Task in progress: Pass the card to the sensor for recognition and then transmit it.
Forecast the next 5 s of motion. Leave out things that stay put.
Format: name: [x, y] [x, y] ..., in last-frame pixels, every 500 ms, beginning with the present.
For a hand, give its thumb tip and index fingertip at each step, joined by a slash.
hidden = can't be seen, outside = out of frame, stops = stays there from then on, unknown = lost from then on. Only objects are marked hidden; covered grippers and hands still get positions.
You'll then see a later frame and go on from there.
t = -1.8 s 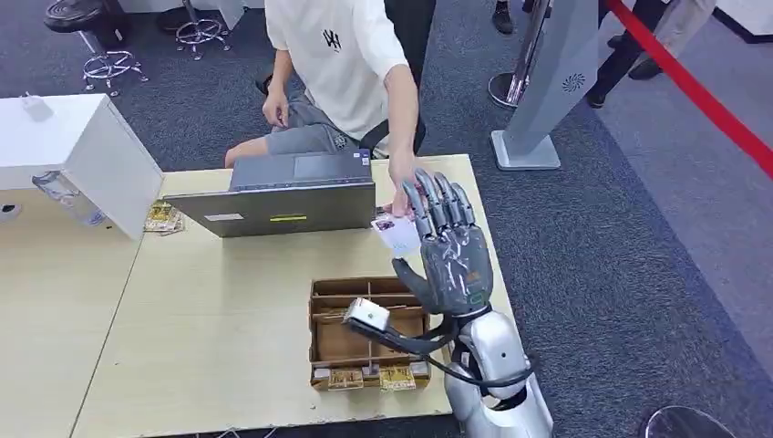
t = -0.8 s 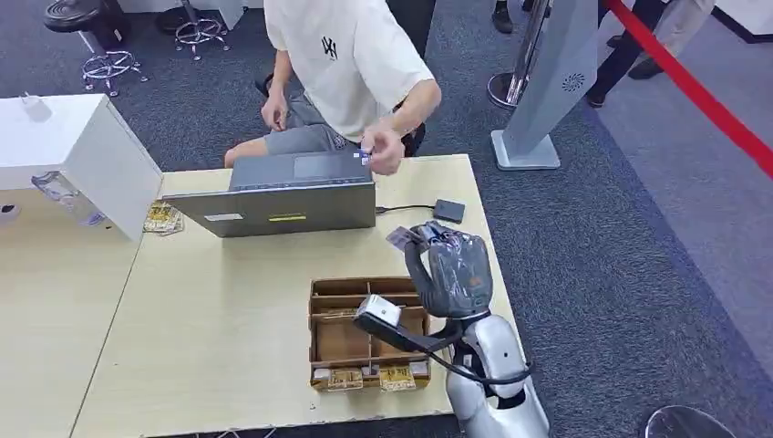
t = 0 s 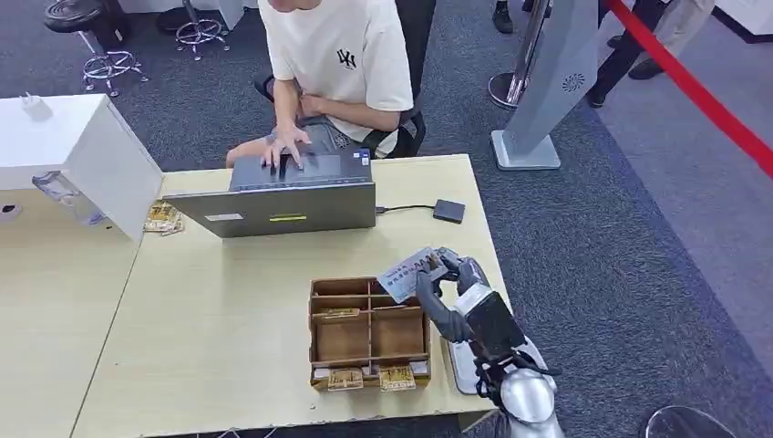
white ID card: [412, 275] [444, 279] [477, 284] [496, 292] [495, 305] [473, 318] [478, 318] [478, 323] [476, 323] [478, 326] [485, 332]
robot hand: [422, 275]/[437, 256] [453, 280]/[468, 263] [484, 285]/[499, 270] [502, 293]/[516, 277] [501, 305]/[513, 286] [483, 313]/[492, 296] [487, 315]/[495, 297] [487, 320]/[493, 302] [485, 319]/[489, 302] [485, 321]/[490, 303] [493, 328]/[497, 309]
human hand on the left: [308, 142]/[301, 166] [307, 141]/[297, 164] [305, 141]/[292, 162] [306, 142]/[293, 162] [309, 146]/[299, 166] [302, 127]/[291, 142] [304, 145]/[296, 153] [308, 142]/[301, 149] [310, 140]/[303, 148] [320, 134]/[314, 142] [323, 126]/[317, 135]

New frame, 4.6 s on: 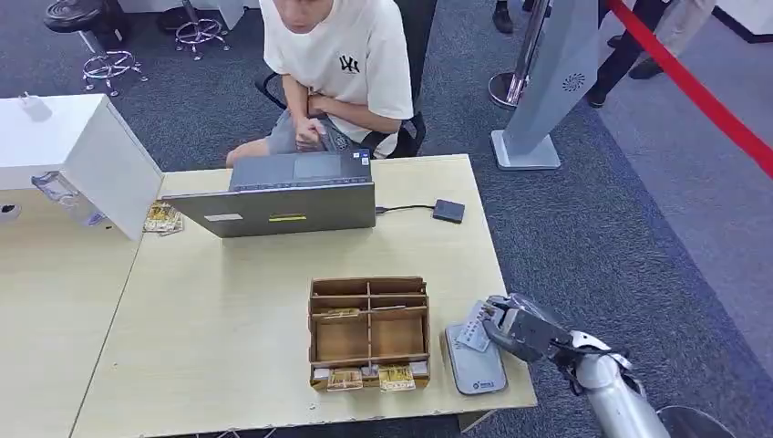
white ID card: [478, 327] [487, 334] [489, 340] [485, 336] [479, 327] [480, 288] [507, 235] [508, 203] [446, 161] [384, 119] [342, 90]
robot hand: [486, 322]/[490, 304] [495, 329]/[499, 311] [496, 334]/[499, 316] [493, 331]/[494, 313] [488, 323]/[488, 305] [489, 287]/[491, 270] [516, 237]/[528, 224] [519, 226]/[537, 206] [459, 230]/[467, 187] [399, 234]/[396, 168] [363, 245]/[356, 174]
human hand on the right: [312, 99]/[307, 111] [313, 98]/[308, 110] [312, 98]/[306, 110] [309, 100]/[303, 113] [307, 101]/[301, 115] [308, 96]/[303, 110] [343, 104]/[346, 117] [388, 120]/[399, 134] [374, 108]/[380, 119] [360, 96]/[361, 105] [346, 87]/[342, 95]

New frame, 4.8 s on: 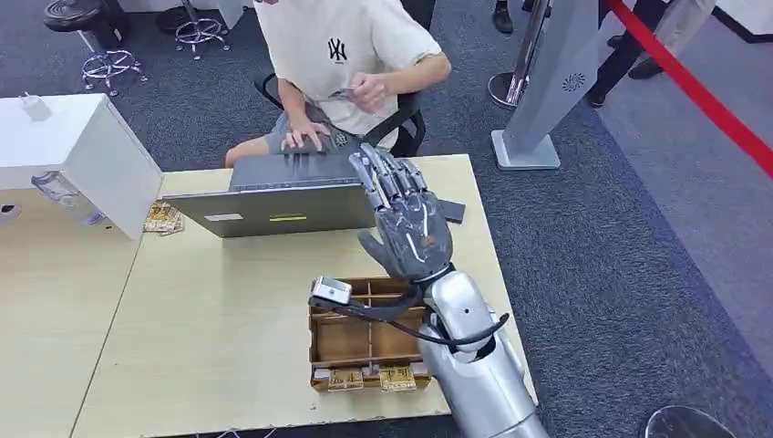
white ID card: [347, 93] [335, 86] [323, 79] [314, 74] [315, 74] [316, 73] [316, 73] [285, 101] [257, 122] stops
robot hand: [362, 236]/[354, 157] [364, 259]/[359, 200] [366, 282]/[365, 242] [366, 303]/[367, 277] [358, 316]/[355, 286] [362, 321]/[359, 292] [367, 327]/[364, 299] [377, 323]/[374, 293] [383, 321]/[381, 290] [385, 321]/[385, 291] [394, 314]/[394, 292]
human hand on the left: [329, 132]/[320, 149] [326, 135]/[315, 151] [323, 139]/[311, 153] [321, 142]/[307, 156] [324, 142]/[310, 160] [321, 142]/[307, 161] [318, 143]/[304, 162] [286, 128]/[277, 142] [259, 115]/[252, 123] [252, 112]/[244, 117] [251, 113]/[243, 122]
human hand on the right: [351, 88]/[349, 97] [339, 85]/[332, 92] [326, 82]/[315, 86] [316, 80]/[301, 82] [319, 79]/[302, 81] [319, 79]/[302, 81] [319, 79]/[302, 81] [287, 102]/[277, 108] [261, 118]/[255, 128] [258, 114]/[247, 129] [262, 116]/[251, 135]

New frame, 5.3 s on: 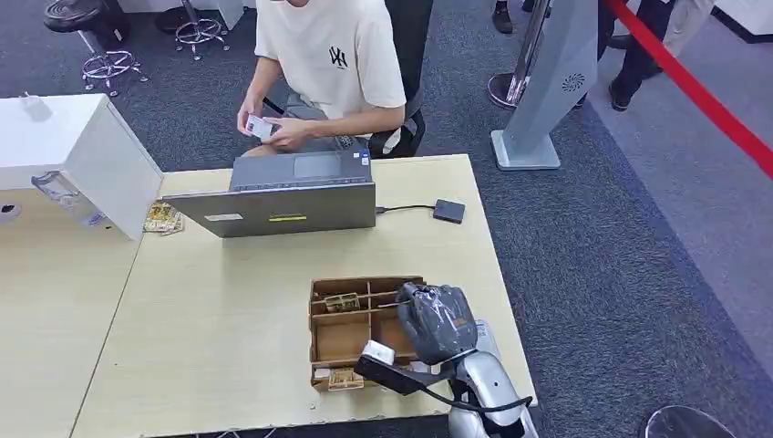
white ID card: [260, 127] [262, 125] [251, 117] [252, 116] [258, 121] [258, 120] [246, 109] [247, 108] [244, 108] [243, 106] [252, 110]
gold patterned card: [395, 304] [396, 304] [390, 306] [390, 307] [389, 311] [386, 304] [415, 268] [412, 254] [355, 206] [321, 169] [266, 116]
robot hand: [402, 309]/[400, 296] [403, 309]/[401, 295] [402, 314]/[401, 294] [400, 317]/[399, 296] [399, 318]/[397, 301] [398, 311]/[396, 297] [441, 280]/[440, 270] [437, 267]/[436, 255] [376, 219]/[374, 204] [344, 201]/[346, 169] [320, 244]/[346, 143]
human hand on the left: [255, 119]/[246, 132] [257, 115]/[248, 131] [250, 105]/[239, 121] [250, 106]/[240, 122] [253, 112]/[245, 129] [252, 111]/[245, 128] [242, 98]/[233, 118] [243, 96]/[237, 120] [241, 96]/[235, 120] [239, 93]/[234, 117] [246, 99]/[243, 121]
human hand on the right: [266, 120]/[262, 140] [268, 117]/[265, 139] [261, 111]/[256, 131] [263, 109]/[258, 130] [270, 113]/[266, 135] [272, 113]/[267, 133] [278, 85]/[280, 98] [335, 124]/[342, 140] [355, 152]/[363, 176] [327, 137]/[325, 158] [269, 104]/[263, 112]

